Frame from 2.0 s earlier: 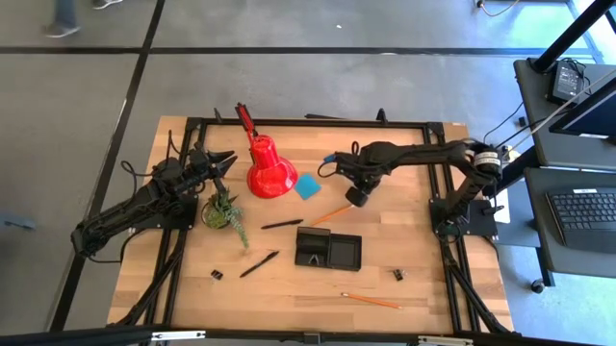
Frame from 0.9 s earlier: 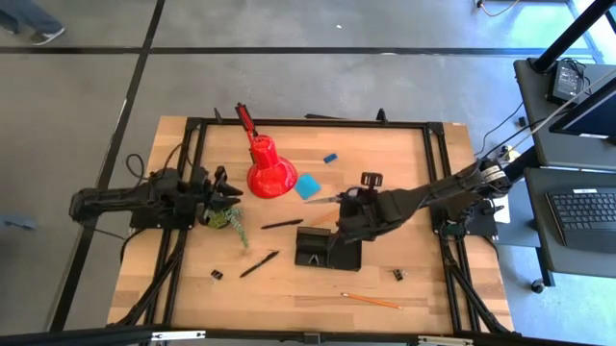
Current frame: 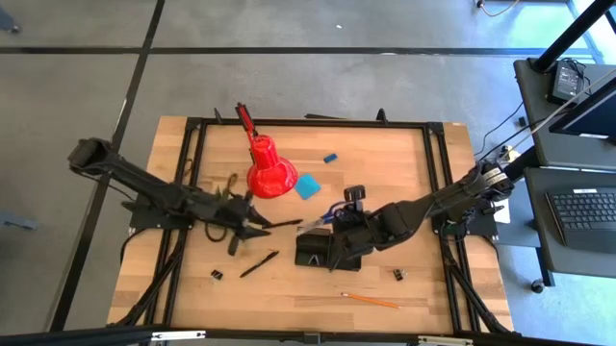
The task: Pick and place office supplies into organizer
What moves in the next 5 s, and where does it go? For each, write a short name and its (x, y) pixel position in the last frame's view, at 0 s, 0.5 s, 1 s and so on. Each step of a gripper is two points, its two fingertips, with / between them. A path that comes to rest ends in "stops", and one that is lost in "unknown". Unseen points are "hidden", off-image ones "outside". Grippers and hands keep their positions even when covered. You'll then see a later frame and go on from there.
blue-handled scissors: (322, 219) (321, 231) (315, 230) (311, 230) (314, 220) (319, 215) (320, 215) (325, 214) stops
robot's right gripper: (342, 217)/(341, 211) (343, 221)/(341, 215) (341, 217)/(338, 212) (332, 217)/(330, 212) (333, 208)/(331, 204) (330, 207)/(327, 206) (330, 203)/(326, 203) (332, 201)/(327, 202) (337, 203)/(332, 204) (334, 210)/(329, 211) (333, 213)/(328, 213)

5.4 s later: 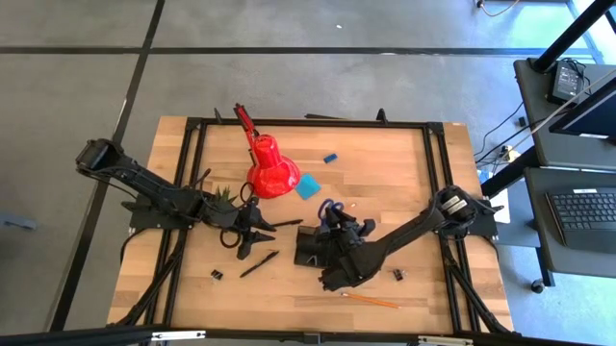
robot's left gripper: (276, 232)/(276, 238) (277, 230)/(276, 237) (276, 230)/(275, 237) (276, 230)/(275, 237) (276, 230)/(275, 237) (276, 230)/(275, 237) (276, 230)/(275, 237) (284, 220)/(283, 227) (299, 216)/(298, 227) (314, 221)/(313, 233) (314, 216)/(314, 228)

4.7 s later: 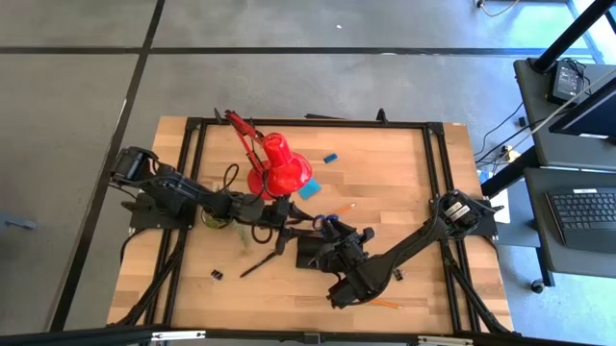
robot's left gripper: (314, 220)/(313, 232) (314, 215)/(314, 227) (315, 212)/(314, 224) (315, 215)/(314, 224) (315, 220)/(314, 221) (315, 219)/(314, 220) (314, 218)/(314, 220) (314, 219)/(314, 220) (314, 219)/(314, 220) (306, 218)/(306, 220) (303, 219)/(302, 221)
robot's right gripper: (330, 218)/(324, 220) (330, 218)/(324, 220) (329, 219)/(323, 221) (328, 220)/(322, 222) (326, 221)/(321, 222) (326, 226)/(316, 228) (323, 243)/(317, 237) (352, 220)/(356, 204) (352, 210)/(357, 192) (362, 198)/(368, 180) (363, 198)/(368, 180)

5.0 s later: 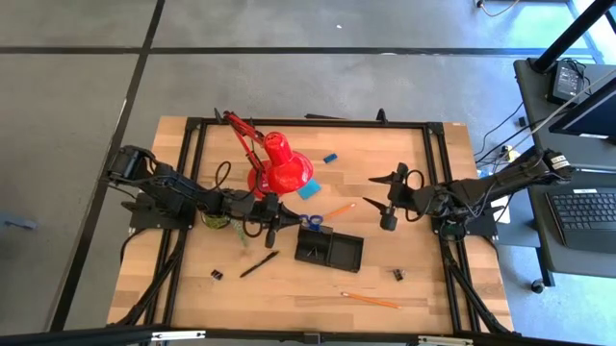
robot's left gripper: (303, 219)/(302, 221) (301, 220)/(301, 224) (299, 220)/(298, 228) (289, 212)/(287, 221) (288, 195)/(289, 204) (288, 195)/(289, 204) (287, 186)/(289, 194) (286, 186)/(288, 194) (281, 210)/(281, 219) (278, 206)/(278, 214) (284, 213)/(285, 220)
robot's right gripper: (363, 198)/(368, 180) (363, 198)/(368, 180) (363, 198)/(368, 180) (363, 198)/(368, 180) (361, 211)/(364, 193) (358, 204)/(363, 187) (357, 202)/(360, 185) (363, 191)/(367, 175) stops

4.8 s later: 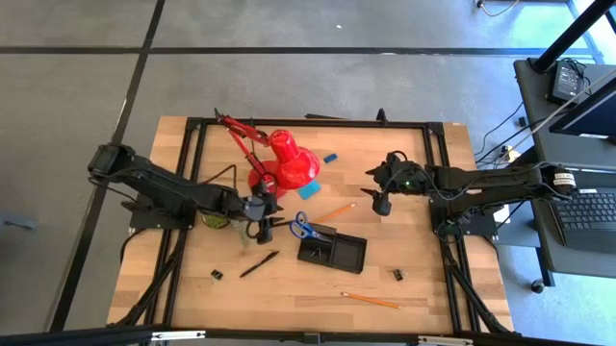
black pen: (282, 224) (282, 224) (282, 224) (282, 224) (282, 224) (281, 225) (273, 227) (264, 234) (274, 232) (290, 228) (303, 226)
robot's left gripper: (284, 210)/(285, 218) (287, 216)/(289, 223) (291, 218)/(293, 225) (290, 218)/(292, 225) (289, 222)/(290, 224) (287, 226)/(287, 227) (277, 226)/(277, 227) (267, 234)/(267, 235) (277, 231)/(277, 232) (295, 229)/(295, 231) (306, 227)/(306, 229)

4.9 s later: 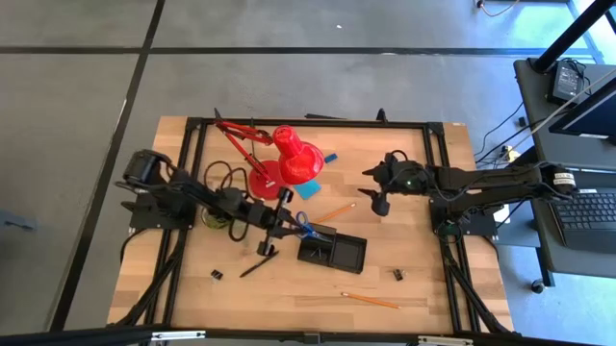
black pen: (300, 228) (312, 220) (313, 220) (313, 221) (314, 221) (314, 222) (315, 224) stops
robot's left gripper: (304, 230)/(304, 231) (310, 218)/(309, 220) (310, 219)/(310, 220) (311, 219)/(310, 221) (311, 219)/(310, 221) (310, 219)/(310, 221) (311, 219)/(310, 222) (306, 217)/(302, 229) (299, 216)/(295, 227) stops
robot's right gripper: (357, 190)/(361, 175) (353, 213)/(349, 192) (325, 222)/(321, 200) (314, 233)/(308, 214) (313, 230)/(310, 220) (312, 229)/(310, 222) (311, 224)/(310, 221) (311, 227)/(310, 224) stops

